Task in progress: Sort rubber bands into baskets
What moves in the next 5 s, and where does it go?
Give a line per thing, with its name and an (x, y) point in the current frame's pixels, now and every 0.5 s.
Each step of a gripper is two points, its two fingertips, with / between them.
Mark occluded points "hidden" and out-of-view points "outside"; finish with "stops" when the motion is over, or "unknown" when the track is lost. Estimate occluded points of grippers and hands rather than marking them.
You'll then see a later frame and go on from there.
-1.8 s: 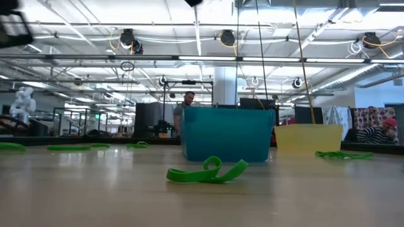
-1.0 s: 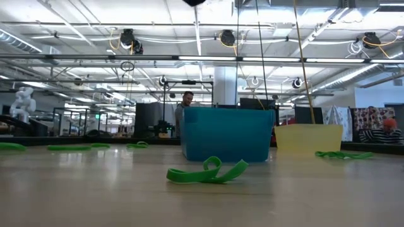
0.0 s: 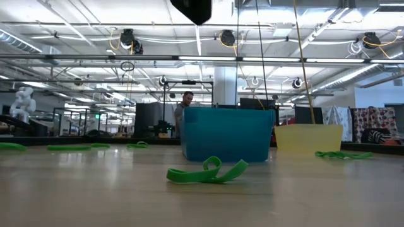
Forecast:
robot's left gripper: outside outside outside outside outside outside outside (138, 33)/(139, 17) (136, 82)/(145, 74) (116, 93)/(122, 92) (113, 102)/(116, 102)
robot's right gripper: outside outside outside outside outside outside outside (162, 5)/(162, 5) (207, 84)/(207, 84) (218, 114)/(218, 114) (220, 116)/(223, 117)

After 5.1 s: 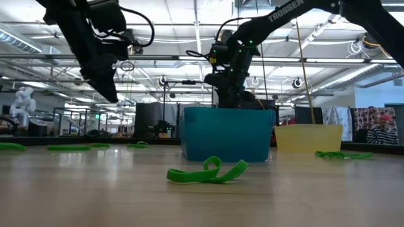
green rubber band: (352, 155) (352, 155) (352, 155) (352, 155) (339, 137) (323, 117) (308, 101) (303, 110) hidden hidden hidden
robot's left gripper: (113, 102)/(116, 102) (123, 98)/(126, 96) (130, 95)/(134, 91) (146, 99)/(150, 93) (144, 101)/(148, 94) (148, 98)/(152, 91) (151, 89)/(155, 80) (134, 45)/(138, 37) (102, 60)/(108, 57) (92, 77)/(98, 76) (95, 79)/(100, 78)
robot's right gripper: (220, 116)/(223, 117) (240, 107)/(245, 110) (293, 112)/(295, 114) (346, 147)/(345, 145) (362, 159)/(361, 159) (327, 94)/(327, 94) (310, 96)/(310, 96) (301, 105)/(301, 105) (306, 121)/(307, 121) (279, 108)/(286, 109) (186, 63)/(190, 68)

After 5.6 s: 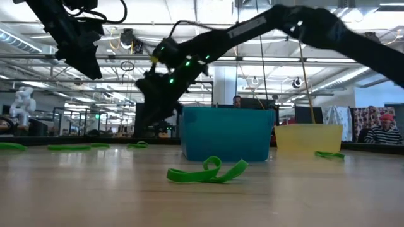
green rubber band: (137, 145) (137, 145) (153, 118) (207, 95) (258, 104) hidden hidden hidden hidden hidden hidden
robot's left gripper: (95, 79)/(101, 78) (95, 79)/(101, 78) (96, 79)/(101, 78) (103, 82)/(108, 80) (117, 90)/(122, 87) (122, 99)/(127, 96) (136, 106)/(140, 102) (136, 108)/(139, 105) (136, 108)/(138, 104) (118, 115)/(116, 113) (116, 115)/(111, 113)
robot's right gripper: (140, 120)/(147, 123) (136, 148)/(146, 148) (146, 132)/(147, 132) (211, 82)/(211, 82) (261, 99)/(261, 99) (296, 125)/(296, 125) (306, 126)/(309, 125) (299, 121)/(306, 123) (229, 71)/(233, 79) (187, 50)/(180, 61) (161, 159)/(153, 157)

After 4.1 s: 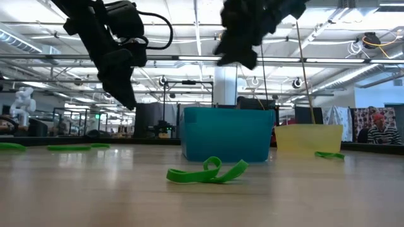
green rubber band: (207, 172) (208, 172) (208, 173) (231, 175) (250, 139) (262, 45) (276, 54) (301, 100) (306, 120) hidden hidden
robot's left gripper: (133, 109)/(135, 106) (114, 116)/(112, 114) (120, 114)/(114, 112) (126, 111)/(120, 109) (133, 108)/(129, 106) (140, 105)/(136, 102) (139, 105)/(135, 103) (114, 117)/(113, 116) (115, 117)/(117, 116) (116, 117)/(119, 115) (105, 119)/(106, 119)
robot's right gripper: (216, 58)/(219, 67) (186, 62)/(176, 76) (161, 186)/(155, 179) (232, 221)/(225, 210) (281, 173)/(281, 173) (260, 38)/(260, 38) (275, 47)/(275, 47) (300, 95)/(300, 95) (305, 118)/(305, 118) (303, 118)/(307, 118) (233, 79)/(238, 84)

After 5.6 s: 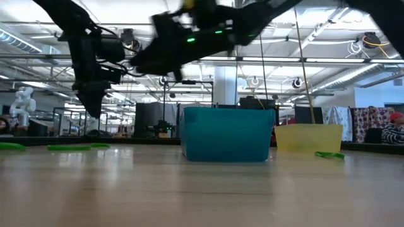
green rubber band: (69, 148) (69, 148) (66, 146) (64, 145) (65, 148) (65, 149) (66, 149) (76, 146) (121, 132) (187, 112) (252, 93)
robot's left gripper: (94, 116)/(98, 118) (91, 100)/(97, 101) (92, 96)/(98, 96) (93, 95)/(98, 96) (93, 96)/(99, 96) (96, 95)/(101, 95) stops
robot's right gripper: (133, 64)/(138, 70) (79, 98)/(86, 103) (86, 141)/(95, 142) (89, 150)/(95, 151) (87, 125)/(88, 126) (66, 116)/(75, 119) (61, 145)/(79, 148) (83, 154)/(88, 154) (99, 103)/(99, 103) (177, 76)/(177, 76) (249, 87)/(249, 87)

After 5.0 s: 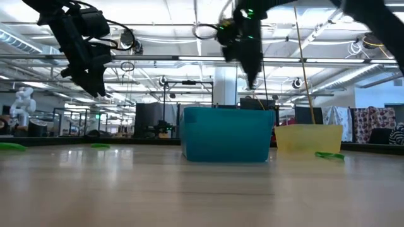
green rubber band: (252, 93) (288, 125) hidden hidden hidden hidden hidden hidden hidden hidden hidden
green rubber band: (100, 146) (100, 146) (100, 146) (100, 146) (100, 146) (100, 146) (100, 145) (105, 128) (115, 100) (126, 90) (137, 80)
robot's left gripper: (97, 96)/(104, 95) (105, 95)/(115, 92) (112, 98)/(123, 93) (117, 96)/(128, 90) (90, 112)/(100, 112) (92, 137)/(99, 139) (93, 148)/(98, 149) (109, 135)/(110, 135) (130, 99)/(130, 98) (139, 86)/(139, 85) (144, 83)/(145, 82)
robot's right gripper: (249, 87)/(249, 87) (288, 121)/(288, 121) (308, 132)/(309, 131) (302, 130)/(305, 129) (240, 95)/(248, 101) (193, 45)/(200, 59) (189, 40)/(198, 55) (184, 42)/(193, 56) (145, 67)/(156, 82) (137, 67)/(148, 83) (139, 72)/(149, 88)

